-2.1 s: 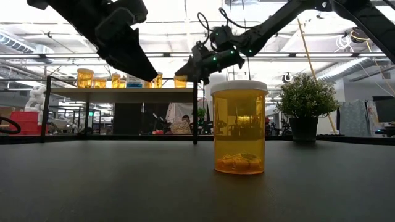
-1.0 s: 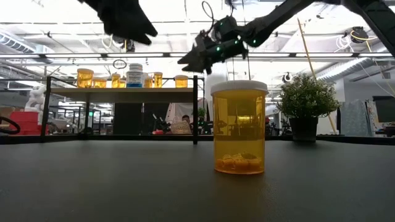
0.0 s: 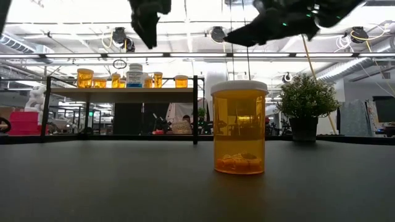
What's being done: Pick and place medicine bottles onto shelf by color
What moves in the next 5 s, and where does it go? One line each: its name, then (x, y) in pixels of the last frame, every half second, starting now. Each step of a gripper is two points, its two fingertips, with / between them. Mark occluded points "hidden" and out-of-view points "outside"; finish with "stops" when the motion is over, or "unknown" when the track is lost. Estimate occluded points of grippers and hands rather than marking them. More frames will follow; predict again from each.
left gripper: (151, 49)/(156, 46) (154, 62)/(157, 60) (155, 65)/(158, 63) (153, 69)/(158, 68) (152, 74)/(158, 72) (149, 76)/(155, 75) (150, 77)/(155, 75) (150, 77)/(155, 75) (151, 79)/(157, 76) (150, 79)/(155, 76) (147, 84)/(153, 82)
right gripper: (223, 39)/(227, 38) (234, 42)/(237, 41) (235, 46)/(238, 45) stops

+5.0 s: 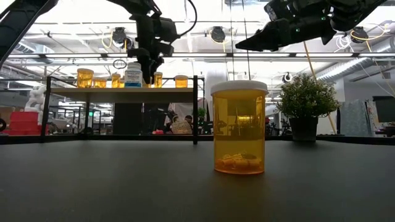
small amber pill bottle: (146, 83) (146, 83) (152, 83) (157, 82) (159, 82) stops
left gripper: (147, 84)/(153, 82) (149, 84)/(153, 82) (152, 83)/(156, 80) (156, 79)/(161, 79) (158, 79)/(164, 80) (159, 79)/(166, 81) (160, 80)/(166, 82) (158, 80)/(165, 83) (158, 80)/(165, 82) (159, 71)/(164, 71) (150, 54)/(152, 53)

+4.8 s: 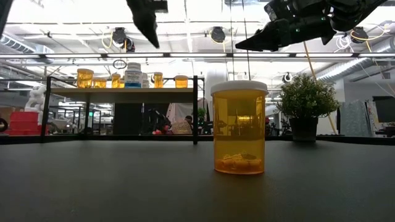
left gripper: (157, 48)/(159, 47) (140, 63)/(142, 61) (129, 72)/(132, 70) (129, 73)/(132, 71) (129, 75)/(132, 73) (131, 78)/(133, 76) (132, 81)/(135, 79) (133, 78)/(136, 76) (133, 66)/(135, 64) (132, 60)/(135, 57) (132, 71)/(137, 66)

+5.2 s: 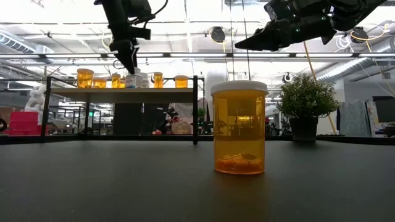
left gripper: (133, 75)/(137, 70) (133, 74)/(138, 69) (134, 73)/(137, 68) (133, 72)/(136, 68) (129, 67)/(131, 64) (143, 54)/(145, 52) (158, 59)/(162, 57) (152, 72)/(154, 69) (149, 76)/(152, 73) (148, 78)/(150, 75) (143, 79)/(146, 76)

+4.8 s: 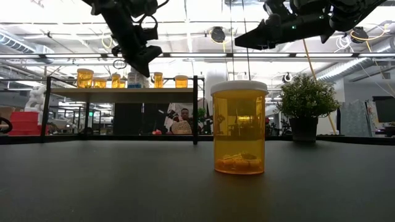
left gripper: (147, 78)/(150, 75) (137, 80)/(140, 78) (134, 85)/(138, 82) (137, 86)/(141, 83) (141, 84)/(144, 82) (140, 68)/(143, 65) (135, 43)/(138, 40) (136, 33)/(139, 30) (139, 39)/(142, 35) stops
right gripper: (235, 43)/(235, 40) (235, 44)/(236, 41) (235, 45)/(236, 42) (235, 45)/(236, 42) (235, 45)/(236, 42) (246, 36)/(242, 43) (265, 22)/(253, 44) (265, 3)/(246, 46) (242, 18)/(226, 61) (239, 38)/(224, 84) (236, 80)/(227, 109)

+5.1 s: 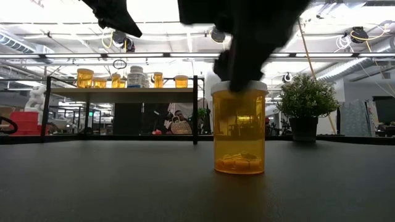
large amber pill bottle: (239, 127) (239, 127) (234, 127) (231, 127) (228, 128) (228, 128) (231, 128) (227, 115) (223, 102) (206, 61) (195, 36)
right gripper: (236, 90)/(228, 115) (238, 113)/(228, 128) (233, 119)/(225, 128) (235, 108)/(224, 116) (238, 93)/(224, 102) (231, 91)/(217, 102) (232, 98)/(217, 103) (227, 86)/(213, 94) (221, 73)/(210, 84) (204, 41)/(201, 49) (193, 24)/(196, 29)

